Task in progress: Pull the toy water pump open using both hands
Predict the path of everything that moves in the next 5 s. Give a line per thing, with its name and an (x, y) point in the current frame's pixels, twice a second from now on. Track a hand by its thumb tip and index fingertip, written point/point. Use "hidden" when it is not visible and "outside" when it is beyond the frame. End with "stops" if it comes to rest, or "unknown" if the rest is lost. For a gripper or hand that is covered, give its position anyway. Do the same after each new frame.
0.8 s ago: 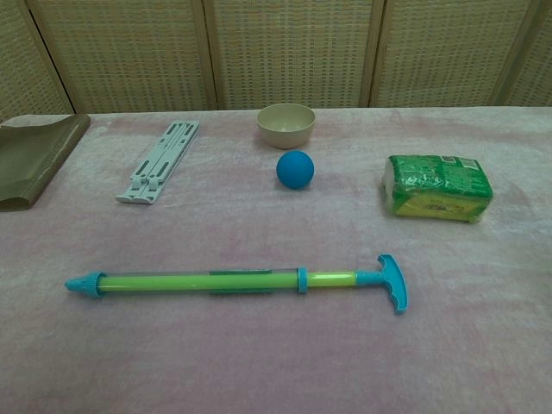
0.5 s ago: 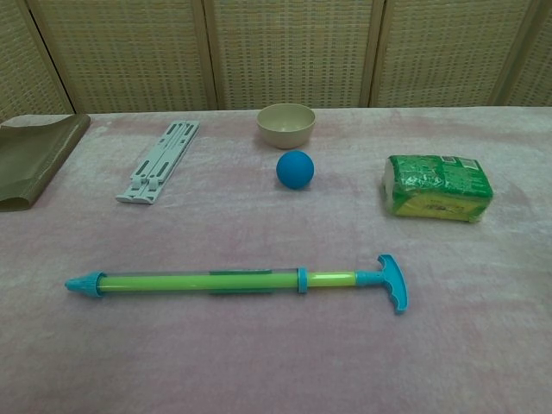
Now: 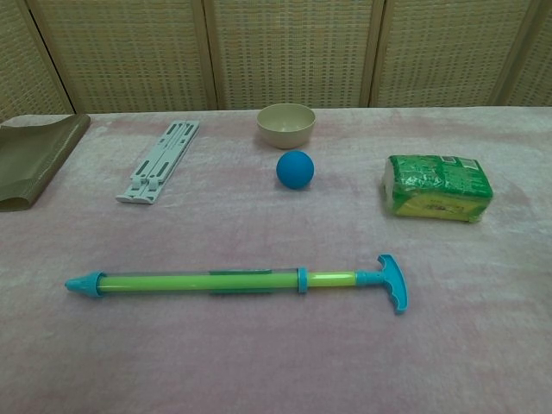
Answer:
green and blue toy water pump: (239, 281) (239, 281) (239, 281) (239, 281) (239, 281) (236, 290) (232, 298) (244, 261) (252, 245) (257, 232) (258, 228)
right robot hand: outside (550, 203)/(544, 156) (427, 267)/(413, 225) (364, 290)/(350, 256) (361, 292)/(348, 264) (369, 292)/(360, 270) (373, 278)/(367, 263) (384, 221)/(377, 205) (384, 190)/(377, 175) (384, 170)/(377, 156) (384, 171)/(377, 157)

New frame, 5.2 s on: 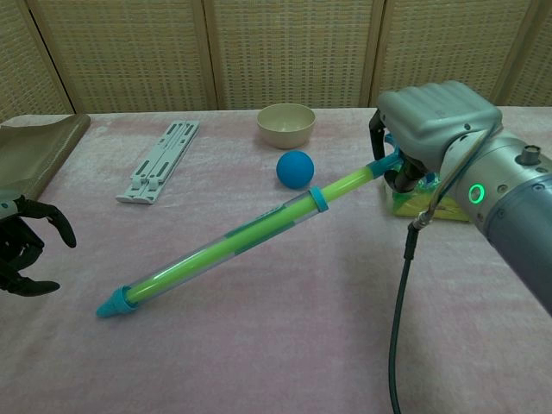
green and blue toy water pump: (260, 229) (259, 234) (259, 232) (257, 216) (241, 195) (250, 179) (259, 172) (266, 169) (292, 237) (298, 253) (298, 254)
left robot hand: (58, 285)/(73, 245) (106, 304)/(122, 269) (119, 310)/(133, 284) (105, 284)/(120, 259) (35, 253)/(57, 231) (0, 248)/(18, 226) (0, 250)/(15, 229) (0, 250)/(17, 228) (0, 222)/(15, 183) (0, 216)/(8, 171) outside
right robot hand: (386, 174)/(379, 160) (387, 180)/(380, 166) (388, 178)/(381, 164) (396, 173)/(390, 159) (437, 162)/(434, 146) (484, 140)/(480, 122) (506, 126)/(503, 109) (520, 121)/(517, 103) (546, 138)/(541, 105) outside (550, 108)/(547, 66)

